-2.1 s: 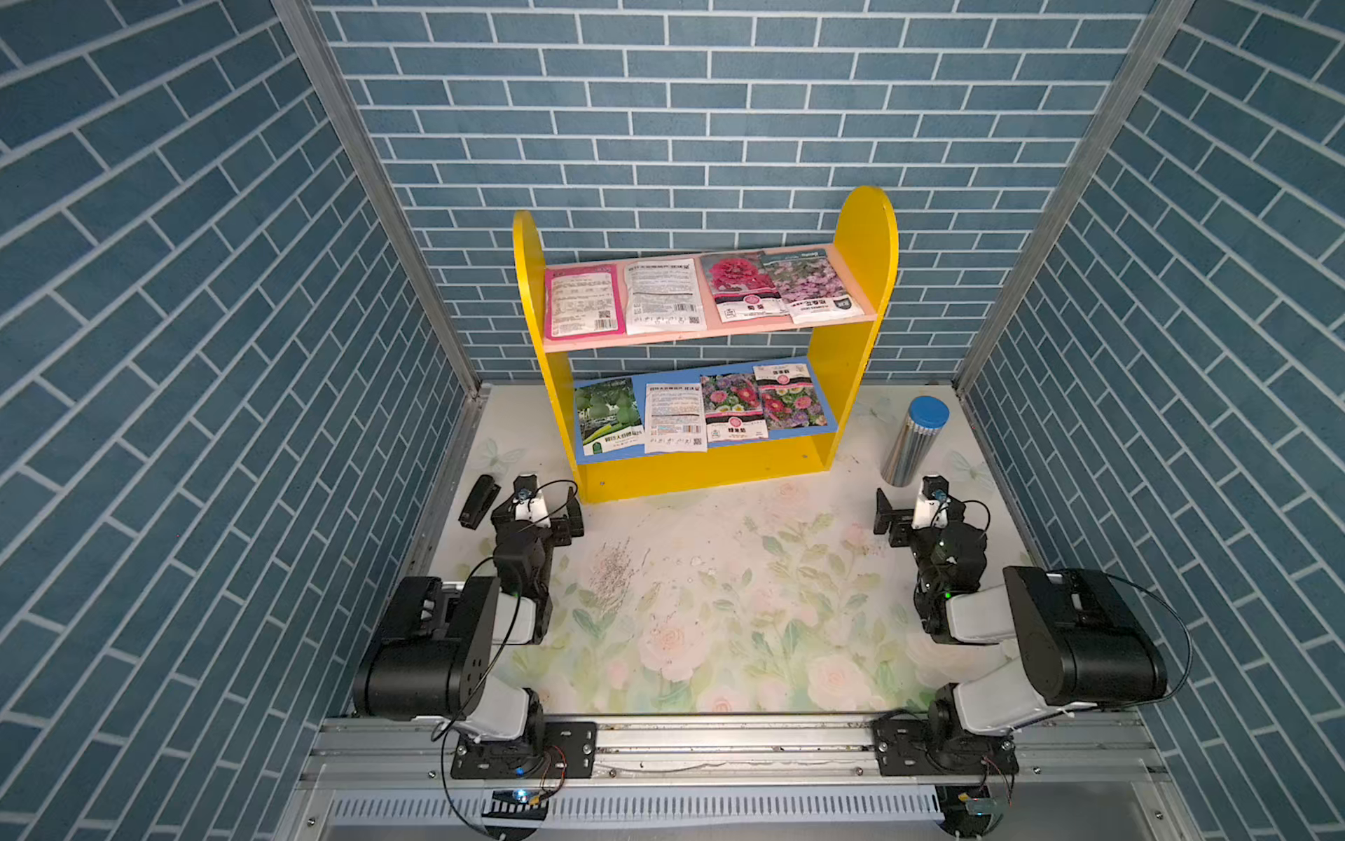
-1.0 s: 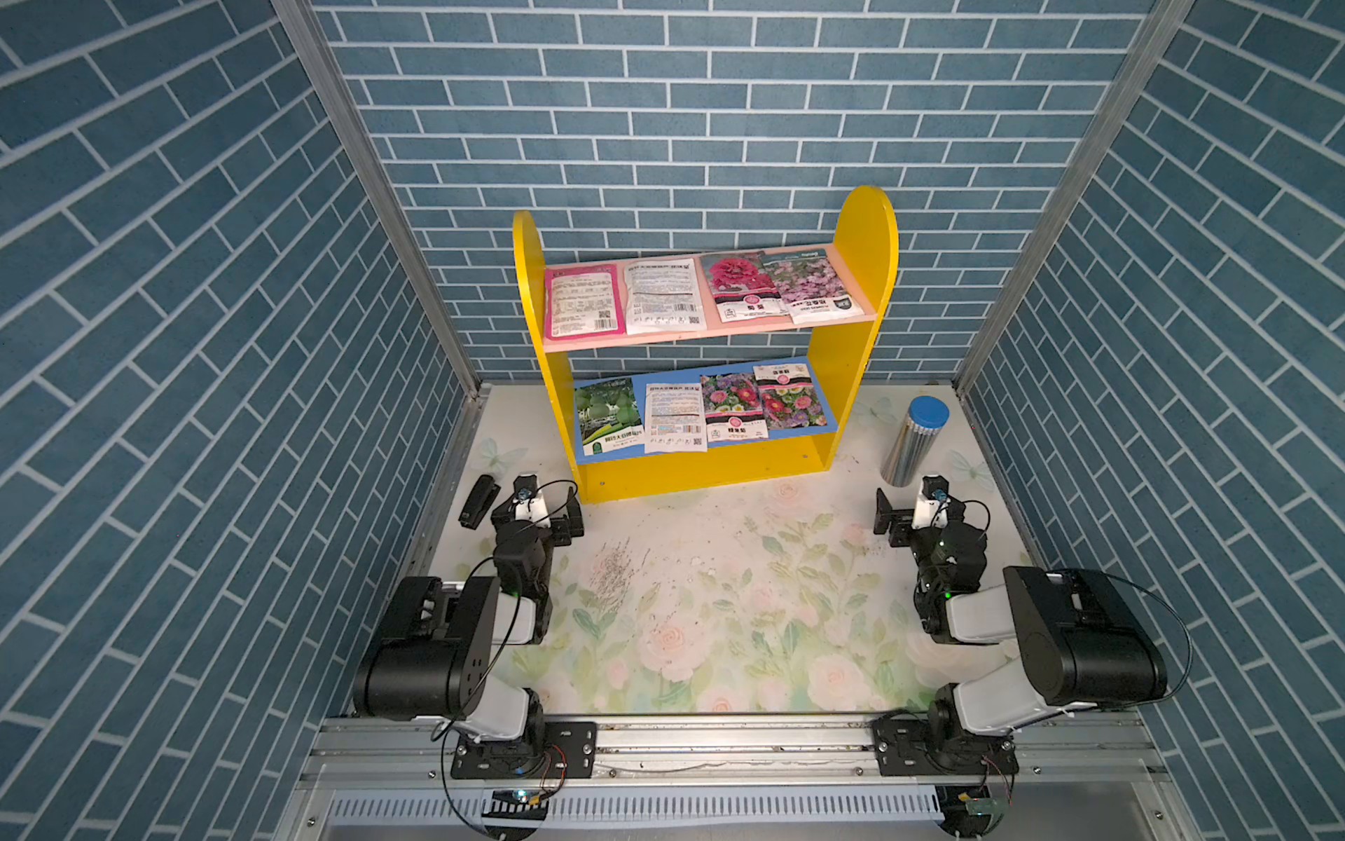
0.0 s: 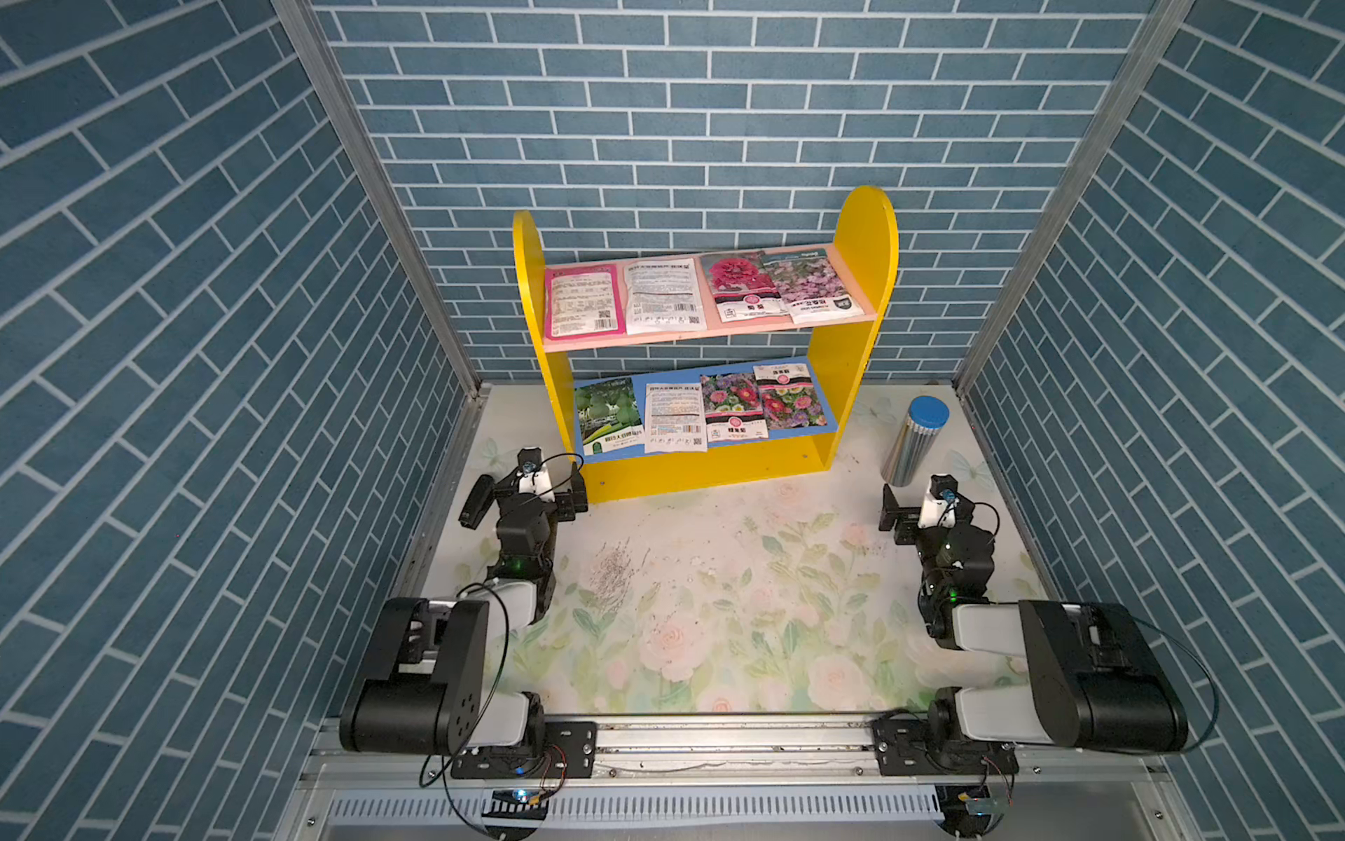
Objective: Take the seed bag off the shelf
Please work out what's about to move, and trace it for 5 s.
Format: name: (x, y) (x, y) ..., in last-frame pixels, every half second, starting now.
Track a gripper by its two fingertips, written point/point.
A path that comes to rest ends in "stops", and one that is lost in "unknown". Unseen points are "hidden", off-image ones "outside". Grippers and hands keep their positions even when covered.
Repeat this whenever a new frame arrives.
robot's left gripper: (521, 470)/(575, 466) (578, 436)/(635, 441) (612, 398)/(669, 409) (642, 394)/(693, 420) (649, 390)/(698, 421) (649, 393)/(698, 422) (648, 393)/(697, 421) (648, 394)/(697, 416) (651, 390)/(700, 411) (644, 386)/(694, 413) (639, 384)/(691, 410)
robot's right gripper: (885, 487)/(940, 486) (885, 457)/(946, 455) (851, 385)/(915, 374) (812, 305)/(874, 290) (786, 269)/(845, 255) (783, 295)/(838, 283) (801, 302)/(858, 291) (809, 297)/(867, 286) (886, 314)/(933, 318) (879, 322)/(905, 334) (872, 313)/(889, 327)

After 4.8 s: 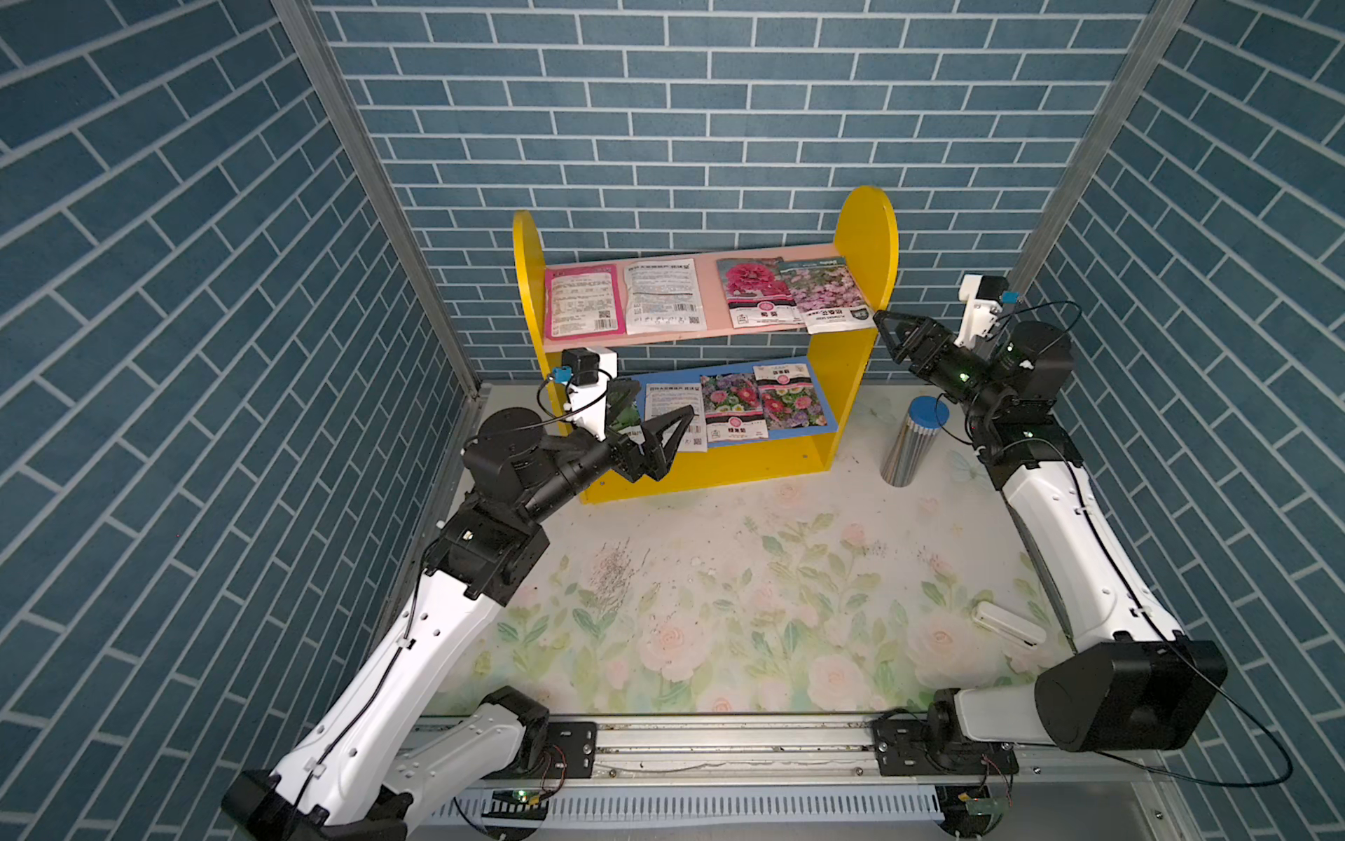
purple flower seed bag: (826, 294) (826, 294) (825, 293) (824, 291) (825, 286) (835, 278) (845, 279) (864, 282) (854, 305) (836, 328) (821, 339)
robot's left gripper: (640, 385)/(692, 411) (642, 385)/(693, 410) (647, 388)/(697, 411) (648, 388)/(698, 412) (648, 388)/(698, 412) (651, 388)/(701, 410) (674, 373)/(715, 390) (711, 344)/(739, 356) (773, 351)/(783, 355) (808, 353)/(807, 355) (811, 358)/(811, 359)
robot's right gripper: (877, 314)/(897, 327) (868, 315)/(881, 327) (860, 315)/(867, 324) (861, 313)/(866, 320) (866, 307)/(868, 311) (870, 300)/(870, 301) (872, 291)/(872, 292) (886, 293)/(886, 293) (887, 331)/(887, 329) (886, 367)/(886, 365) (883, 384)/(883, 382)

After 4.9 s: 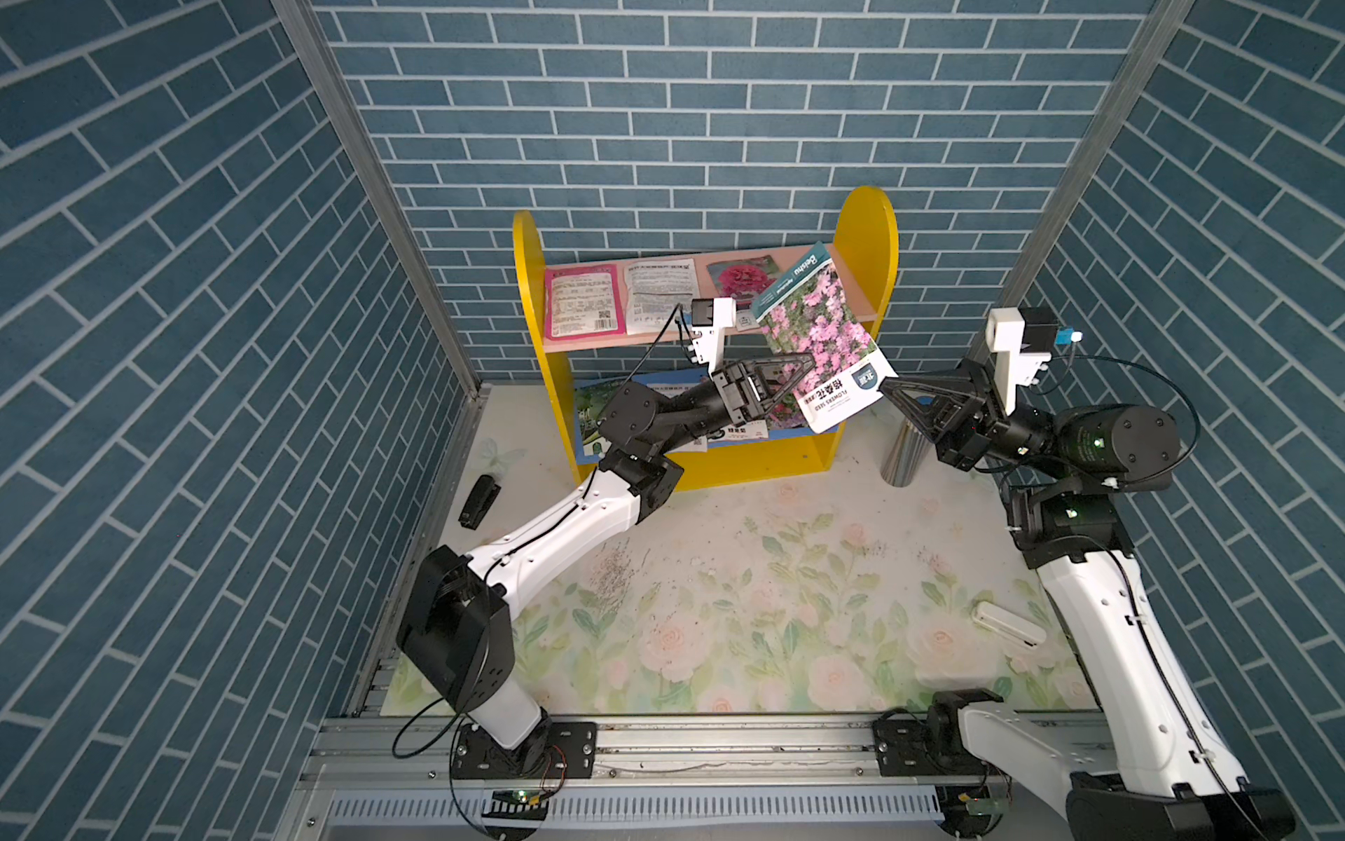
purple flower seed bag: (822, 339) (815, 341) (811, 376) (824, 443) (836, 509) (841, 514) (845, 521) (847, 521) (841, 527) stops
robot's left gripper: (812, 358)/(811, 359) (805, 357)/(805, 358) (800, 388)/(803, 388) (819, 453)/(823, 453) (826, 511)/(831, 511) (833, 518)/(838, 517) (836, 526)/(841, 525) (839, 521)/(847, 520) (824, 525)/(848, 523) (796, 523)/(845, 524) (802, 479)/(855, 487)
robot's right gripper: (882, 382)/(882, 380) (884, 387)/(884, 385) (876, 414)/(901, 382) (883, 460)/(929, 448) (879, 501)/(928, 496) (874, 517)/(924, 516) (874, 516)/(925, 515) (878, 521)/(930, 521) (882, 521)/(936, 522) (880, 523)/(931, 518) (874, 500)/(919, 479)

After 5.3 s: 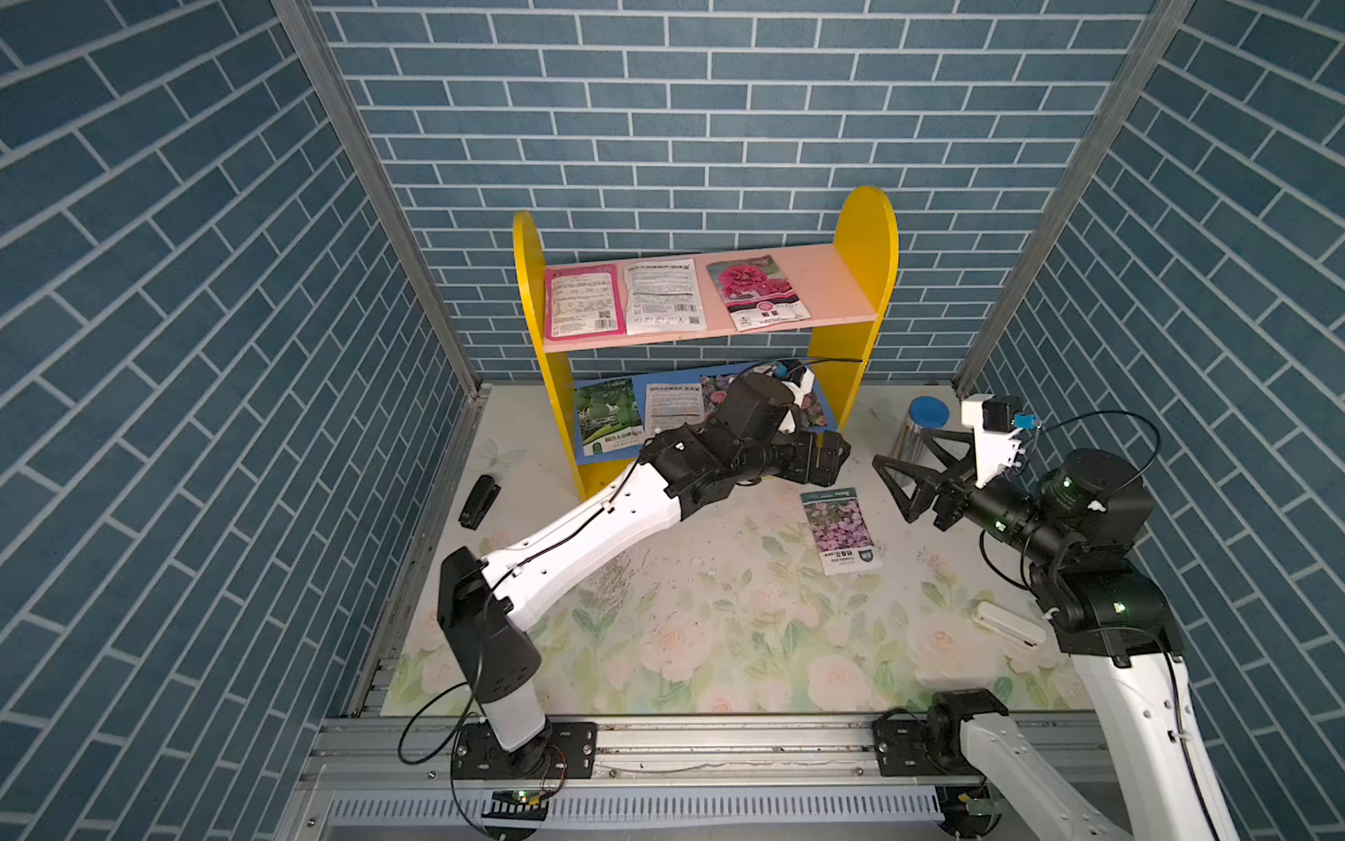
robot's left gripper: (791, 437)/(848, 450) (717, 389)/(782, 412) (639, 386)/(710, 410) (634, 400)/(704, 425) (639, 413)/(707, 437) (649, 417)/(715, 436) (674, 414)/(738, 430) (678, 384)/(733, 378) (725, 372)/(767, 352) (747, 349)/(776, 329) (759, 337)/(779, 319)
robot's right gripper: (874, 458)/(918, 433) (856, 378)/(895, 356) (788, 301)/(834, 285) (742, 284)/(791, 271) (733, 300)/(780, 286) (734, 306)/(779, 291) (746, 319)/(792, 303) (760, 316)/(812, 297) (807, 376)/(863, 342) (825, 411)/(881, 373) (828, 413)/(884, 374)

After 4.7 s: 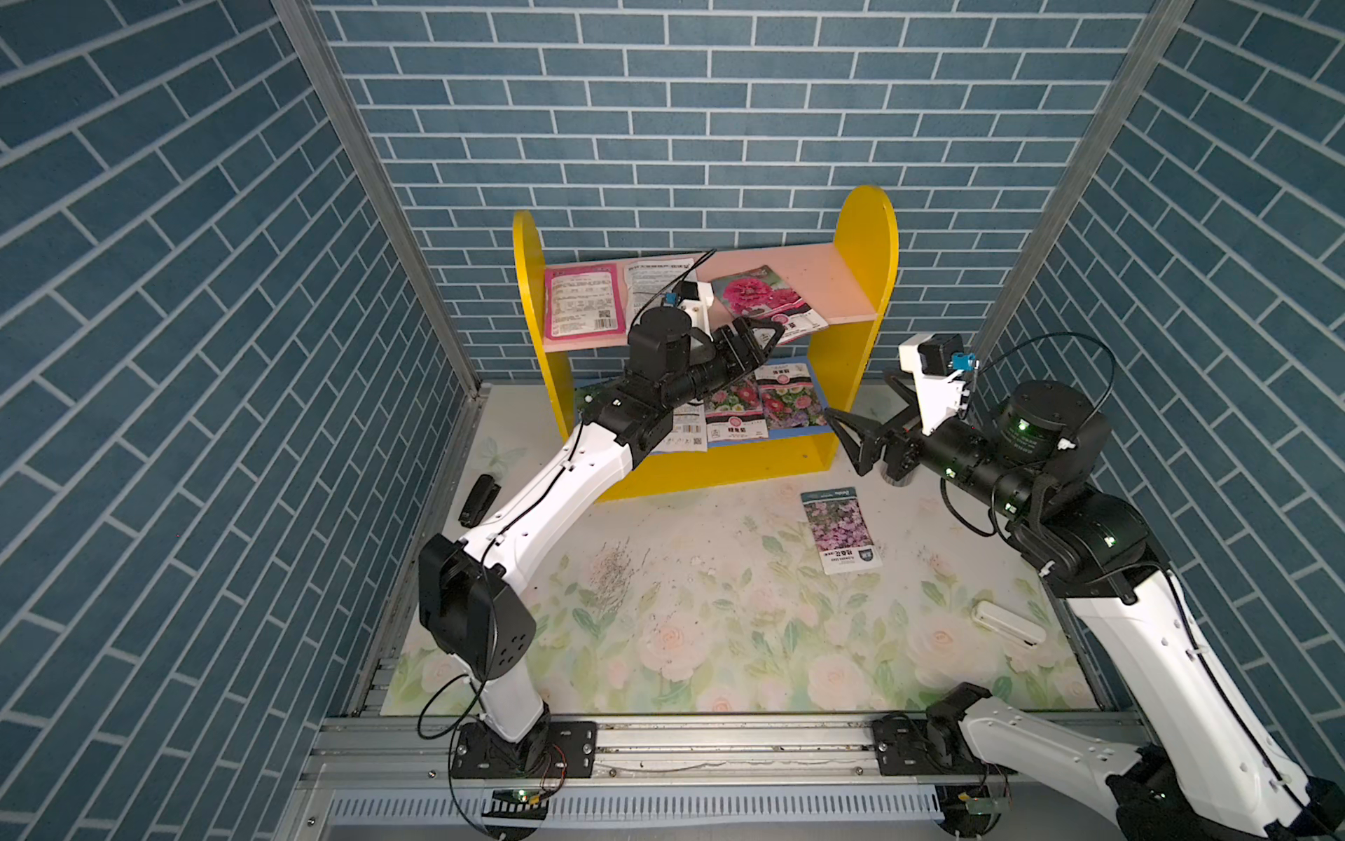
pink peony seed bag: (767, 307) (767, 307) (771, 292) (779, 329) (799, 365) (822, 387) (826, 398) (818, 453) (799, 489) (779, 525) (772, 525)
robot's left gripper: (753, 347)/(780, 327) (761, 335)/(777, 321) (770, 328)/(772, 326) (768, 363)/(770, 363) (776, 419)/(777, 421) (792, 435)/(794, 437) (771, 422)/(798, 450) (715, 428)/(757, 460) (676, 447)/(725, 476) (673, 463)/(721, 490) (676, 467)/(723, 495)
robot's right gripper: (826, 413)/(881, 374) (829, 413)/(884, 374) (828, 435)/(880, 403) (840, 416)/(881, 390) (842, 412)/(852, 387) (851, 395)/(852, 393) (855, 404)/(856, 402) (846, 464)/(847, 464) (825, 507)/(826, 507) (792, 533)/(793, 533) (789, 525)/(790, 525)

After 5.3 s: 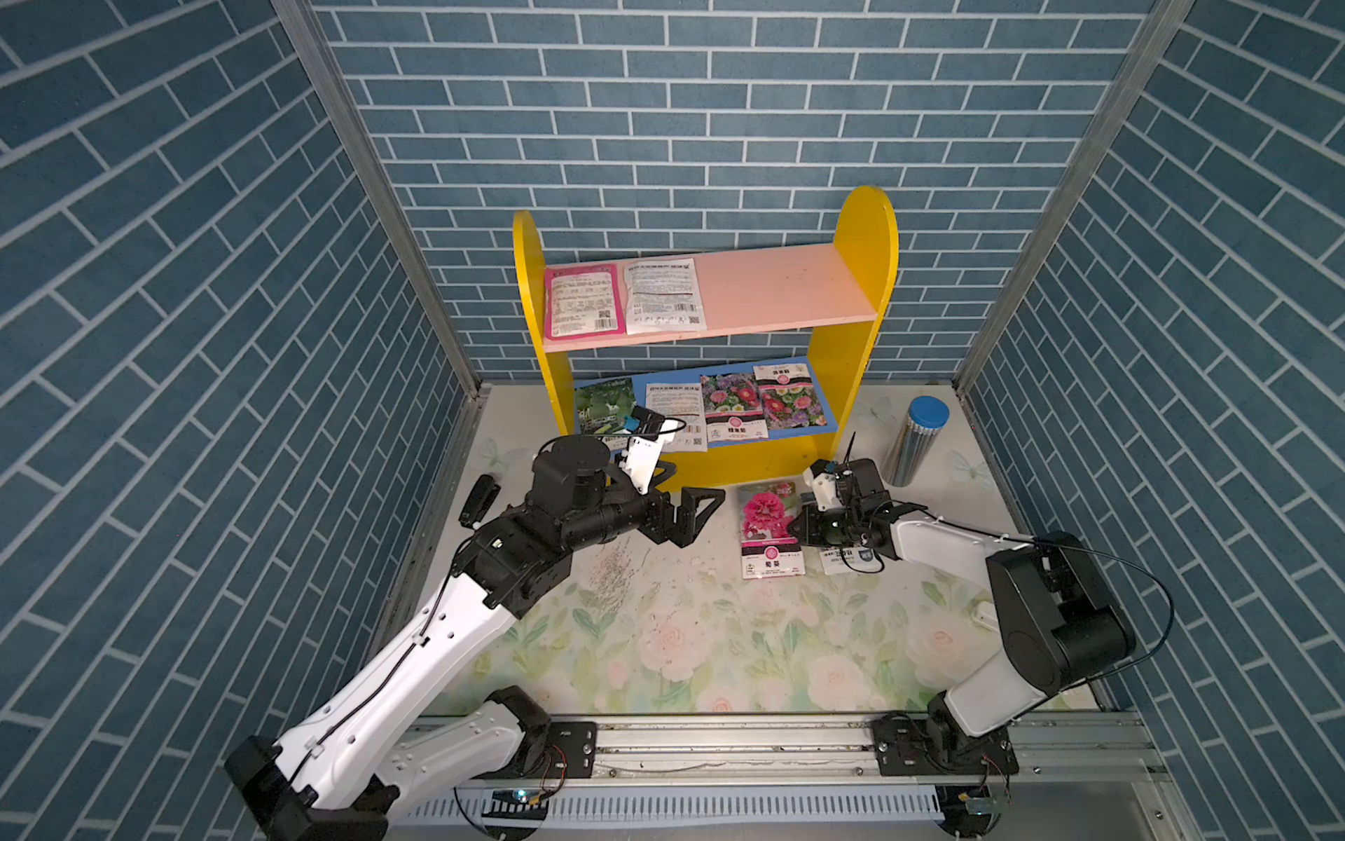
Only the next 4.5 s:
white seed bag with printed text: (662, 294) (662, 294) (662, 294) (662, 294) (662, 294) (662, 294) (662, 294) (663, 294) (671, 294) (691, 294)
robot's left gripper: (677, 468)/(723, 496) (678, 470)/(724, 497) (676, 469)/(723, 495) (687, 440)/(738, 458) (690, 368)/(748, 381) (679, 283)/(747, 291) (655, 273)/(719, 274) (651, 280)/(712, 282) (664, 282)/(725, 282) (697, 288)/(757, 287)
robot's right gripper: (788, 530)/(789, 530) (783, 525)/(789, 526) (784, 518)/(798, 518) (788, 506)/(825, 498) (808, 494)/(849, 476) (822, 477)/(866, 455) (827, 461)/(872, 439) (829, 465)/(874, 444) stops

